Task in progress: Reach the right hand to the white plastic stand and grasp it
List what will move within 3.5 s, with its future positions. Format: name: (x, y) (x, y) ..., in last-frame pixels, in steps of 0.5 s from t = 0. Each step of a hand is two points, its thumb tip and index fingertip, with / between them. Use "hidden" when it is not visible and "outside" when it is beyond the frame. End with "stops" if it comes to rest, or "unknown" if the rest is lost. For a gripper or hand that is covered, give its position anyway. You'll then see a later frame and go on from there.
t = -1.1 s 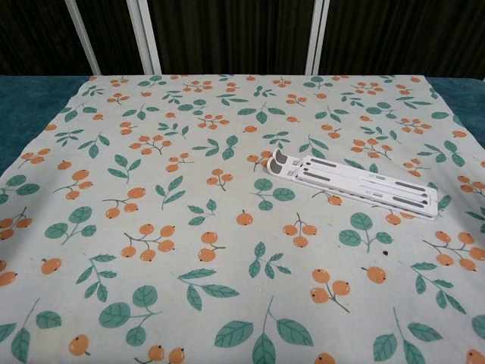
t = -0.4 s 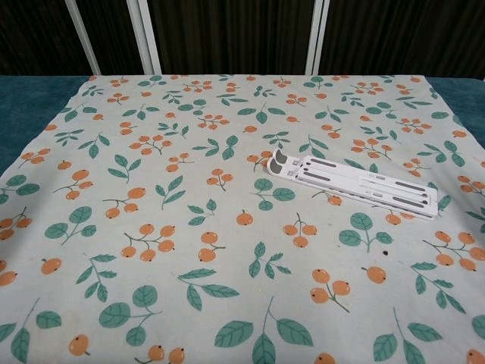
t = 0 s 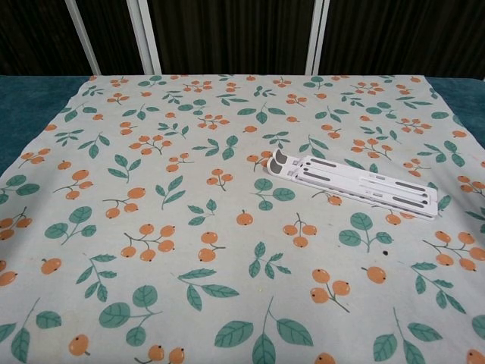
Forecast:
white plastic stand: (352, 184) (352, 184) (352, 184) (352, 184) (352, 184) (352, 185) (352, 178) (352, 144)
right robot hand: outside outside (413, 189)/(383, 112) (349, 193)/(326, 129) (342, 200)/(327, 153) (341, 198)/(328, 158) (344, 187)/(330, 151) (349, 152)/(336, 114)

